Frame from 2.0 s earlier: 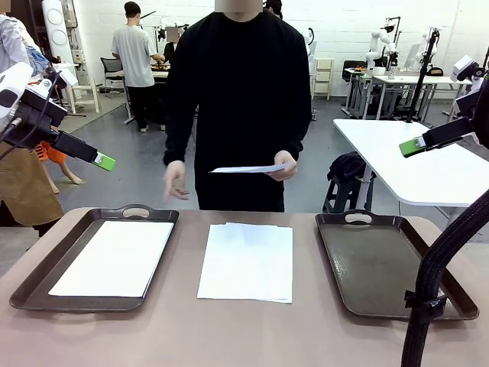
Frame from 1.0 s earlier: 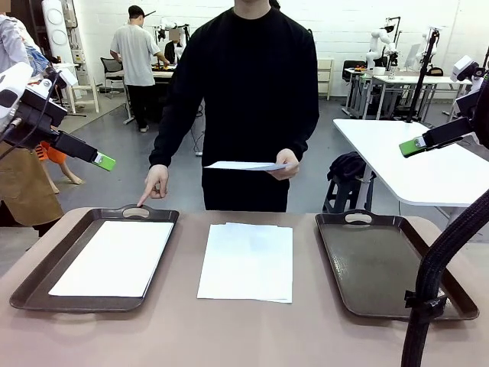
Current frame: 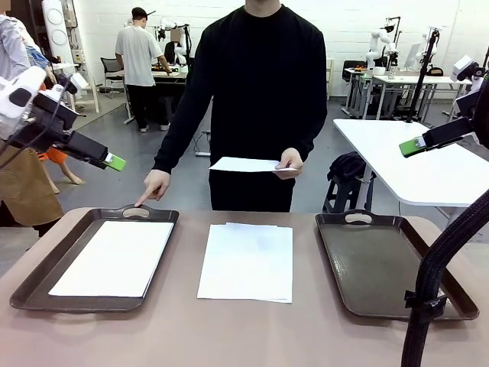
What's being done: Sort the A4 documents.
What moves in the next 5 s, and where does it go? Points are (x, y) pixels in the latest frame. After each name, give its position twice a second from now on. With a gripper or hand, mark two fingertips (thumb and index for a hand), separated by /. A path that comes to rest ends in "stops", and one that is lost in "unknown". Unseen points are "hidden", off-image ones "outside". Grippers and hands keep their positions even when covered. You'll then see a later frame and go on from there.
white A4 sheet: (251, 165) (249, 165) (250, 164) (247, 164) (247, 165) (247, 166) (246, 169) (245, 170) (246, 168) (249, 170) (244, 176)
hand on the right: (277, 167)/(273, 173) (275, 167)/(272, 173) (276, 167)/(272, 173) (273, 167)/(271, 174) (273, 166)/(271, 174) (272, 166)/(271, 174) (270, 168)/(272, 175) (269, 168)/(273, 175) (270, 168)/(274, 175) (275, 168)/(282, 174) (289, 181)/(293, 185)
robot's left gripper: (120, 167)/(106, 164) (154, 158)/(141, 171) (184, 146)/(172, 167) (208, 148)/(196, 171) (223, 155)/(212, 180) (227, 151)/(217, 178) (231, 152)/(225, 176) (229, 159)/(227, 169) (230, 162)/(230, 163) stops

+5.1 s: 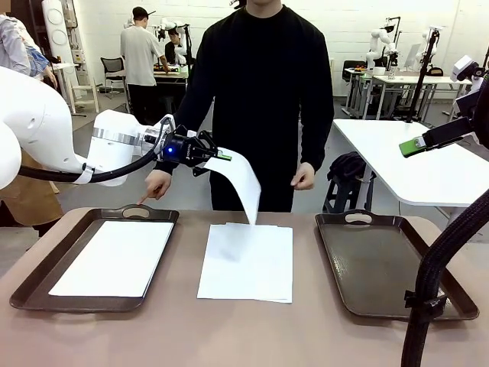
white A4 sheet: (242, 177) (238, 177) (238, 177) (235, 178) (196, 199) (160, 220) (142, 232) (124, 244) (124, 246) (122, 248) (116, 251)
hand on the left: (158, 198)/(138, 204) (157, 198)/(138, 204) (157, 197)/(138, 204) (156, 194)/(137, 203) (156, 192)/(136, 203) (156, 192)/(137, 203) (156, 192)/(137, 203) (157, 193)/(137, 203) (156, 193)/(137, 203) (154, 192)/(135, 201) (154, 187)/(139, 193)
hand on the right: (292, 184)/(296, 188) (296, 195)/(300, 198) (290, 203)/(295, 203) stops
robot's left gripper: (231, 161)/(231, 162) (231, 161)/(231, 162) (231, 161)/(231, 162) (231, 161)/(231, 161) (190, 175)/(190, 175) (150, 200)/(149, 201) (138, 209)/(138, 209) (109, 225)/(109, 226) (114, 226)/(114, 227) (115, 225)/(106, 231) (109, 227)/(88, 236)

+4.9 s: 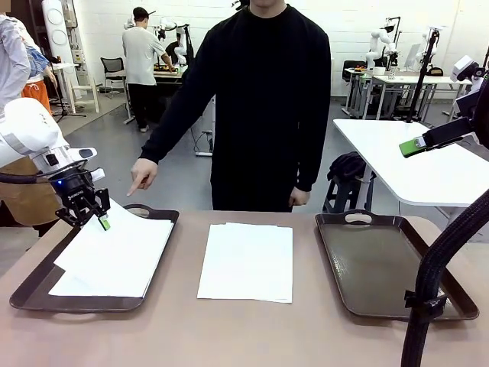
hand on the left: (144, 188)/(128, 195) (193, 180)/(185, 183) (200, 190)/(193, 194) (207, 199)/(201, 204) (205, 199)/(199, 205) (209, 202)/(202, 208) (209, 203)/(203, 209) (209, 203)/(203, 209) (210, 203)/(204, 209) (210, 203)/(204, 210) (211, 201)/(207, 214)
hand on the right: (290, 205)/(294, 204) (291, 203)/(296, 203) (290, 203)/(294, 203) (288, 204)/(293, 203) (288, 203)/(293, 203) (287, 204)/(292, 203) (287, 205)/(291, 204) (286, 205)/(291, 204) (286, 205)/(291, 205) (284, 205)/(289, 206) (275, 199)/(278, 209)
robot's left gripper: (111, 226)/(90, 236) (109, 225)/(79, 237) (110, 224)/(79, 237) (110, 224)/(79, 237) (110, 224)/(79, 237) (110, 224)/(79, 237) (145, 220)/(115, 227) (148, 170)/(119, 173) (160, 166)/(138, 167) (167, 166)/(148, 163) (162, 168)/(143, 167)

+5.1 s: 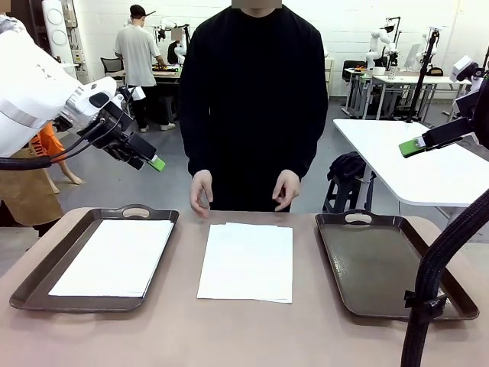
white A4 sheet: (243, 261) (243, 261) (243, 260) (240, 257) (232, 231) (225, 215) (225, 200) (227, 174) (231, 153) (232, 156) (230, 158)
hand on the left: (211, 201)/(207, 215) (215, 211)/(212, 223) (219, 219)/(219, 228) (220, 216)/(221, 223) (216, 205)/(219, 211) (213, 196)/(214, 202) (209, 184)/(212, 190) (201, 166)/(213, 172) (195, 153)/(215, 159) (200, 154)/(214, 160) (208, 154)/(212, 161)
hand on the right: (274, 198)/(276, 210) (265, 208)/(274, 225) (260, 216)/(273, 229) (259, 213)/(267, 220) (259, 186)/(259, 192) (258, 178)/(261, 193) (260, 176)/(261, 193) (263, 164)/(254, 176) (266, 154)/(249, 161) (263, 154)/(252, 161) (261, 157)/(253, 162)

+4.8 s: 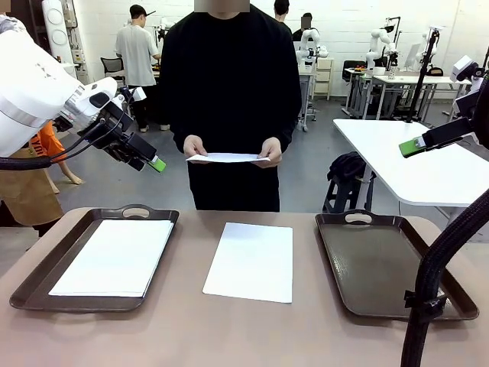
white A4 sheet: (228, 158) (233, 158) (240, 156) (241, 154) (244, 154) (240, 147) (237, 142) (234, 158) (227, 176) (228, 191) (233, 194)
hand on the left: (206, 154)/(209, 161) (211, 154)/(218, 161) (215, 152)/(225, 160) (213, 151)/(225, 159) (215, 151)/(227, 159) (210, 148)/(222, 157) (207, 147)/(217, 156) (206, 160)/(211, 168) (203, 173)/(199, 177) (206, 180)/(198, 183) (210, 181)/(201, 185)
hand on the right: (260, 157)/(253, 162) (262, 158)/(253, 162) (267, 155)/(256, 160) (268, 153)/(255, 159) (270, 153)/(258, 159) (271, 150)/(259, 157) (271, 148)/(260, 156) (289, 162)/(282, 171) (361, 196)/(387, 203) (363, 201)/(389, 210) (368, 204)/(394, 213)

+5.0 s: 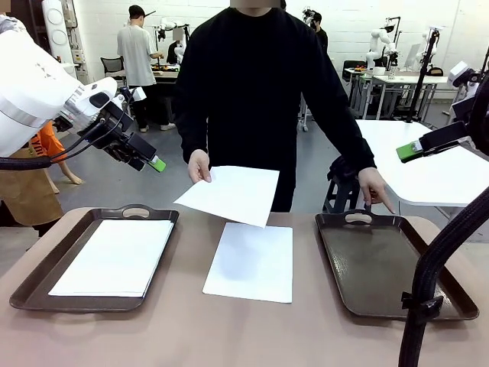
white A4 sheet: (233, 194) (234, 192) (235, 190) (236, 187) (239, 189) (243, 192) (245, 195) stops
hand on the right: (368, 204)/(394, 213) (367, 203)/(393, 213) (365, 202)/(391, 212) (354, 202)/(380, 212) (351, 202)/(376, 212) (350, 201)/(372, 212) stops
robot's right gripper: (400, 160)/(397, 155) (384, 196)/(375, 182) (357, 227)/(345, 203) (319, 225)/(315, 194) (287, 225)/(285, 193) (270, 213)/(271, 181) (263, 214)/(265, 184) (265, 214)/(268, 184) (266, 210)/(268, 185) (264, 203)/(265, 191) (264, 198)/(264, 197)

